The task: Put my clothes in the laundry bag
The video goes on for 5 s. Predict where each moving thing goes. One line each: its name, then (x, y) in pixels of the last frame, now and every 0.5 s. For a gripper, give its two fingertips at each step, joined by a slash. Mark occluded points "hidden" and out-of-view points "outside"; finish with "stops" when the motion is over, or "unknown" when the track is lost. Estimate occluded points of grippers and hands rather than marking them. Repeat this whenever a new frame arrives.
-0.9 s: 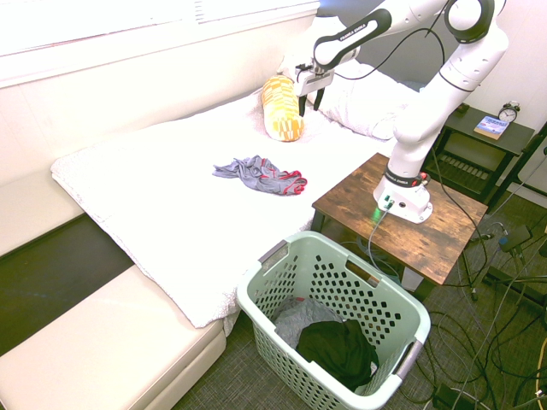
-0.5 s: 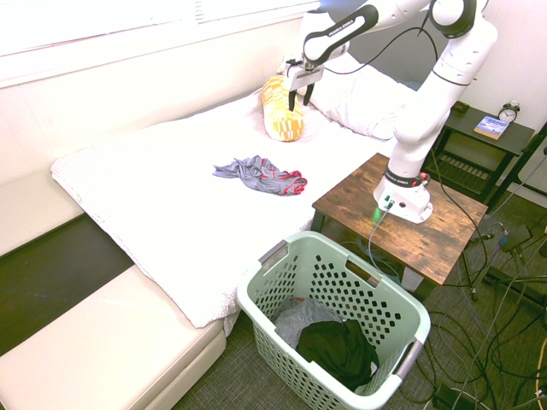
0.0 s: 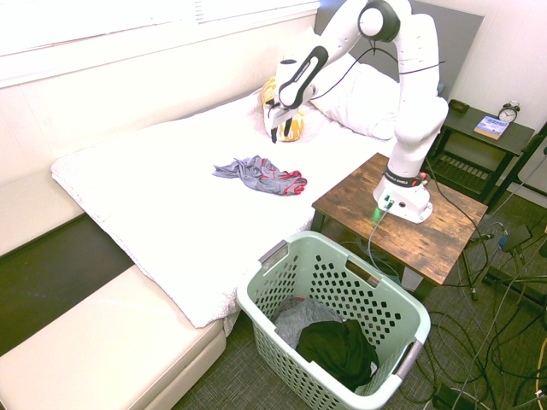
gray shirt with red trim: (262, 177) (262, 177) (262, 177) (262, 177) (262, 178) (261, 178) (258, 179) (260, 184) (328, 244) (349, 272) (348, 310)
robot gripper: (274, 143)/(285, 136) (263, 171)/(274, 165) (260, 181)/(268, 176) (259, 182)/(265, 178) (259, 182)/(262, 180) (260, 180)/(262, 178) (259, 170)/(261, 169) (264, 166)/(265, 164) (346, 230)/(345, 227) (371, 260)/(368, 253) (363, 266)/(356, 248)

